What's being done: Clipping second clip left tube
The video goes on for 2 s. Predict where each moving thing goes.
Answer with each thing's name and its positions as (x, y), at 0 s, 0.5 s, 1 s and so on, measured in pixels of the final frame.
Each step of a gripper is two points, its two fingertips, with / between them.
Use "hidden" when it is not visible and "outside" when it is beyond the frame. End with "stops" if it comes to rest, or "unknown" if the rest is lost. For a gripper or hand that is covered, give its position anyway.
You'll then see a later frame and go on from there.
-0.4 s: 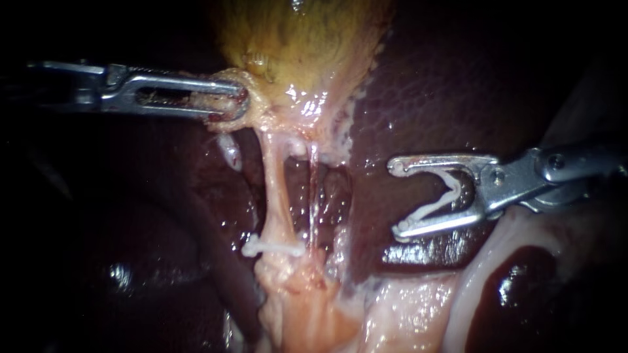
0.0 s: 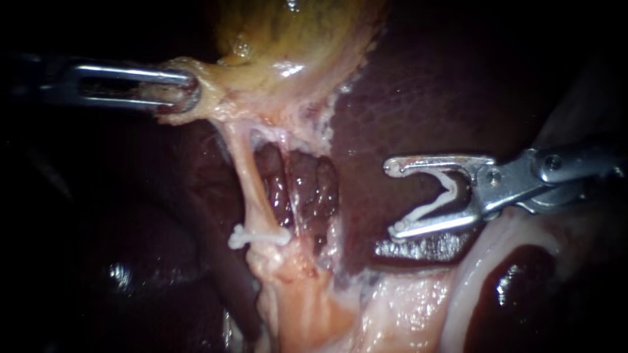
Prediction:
pale pink duct: (250, 183) (240, 179) (241, 180) (240, 186) (239, 191)
open white surgical clip: (430, 196) (360, 230) (299, 209) (277, 228) (255, 248)
closed white surgical clip: (259, 236) (251, 230) (251, 231) (249, 240) (247, 249)
left gripper: (199, 86)/(196, 97) (182, 81)/(180, 93) (185, 83)/(182, 95) (187, 87)/(184, 99) (190, 91)/(187, 103)
right gripper: (386, 167)/(390, 232) (315, 199)/(315, 270) (262, 181)/(256, 241) (236, 201)/(234, 263) (211, 221)/(211, 285)

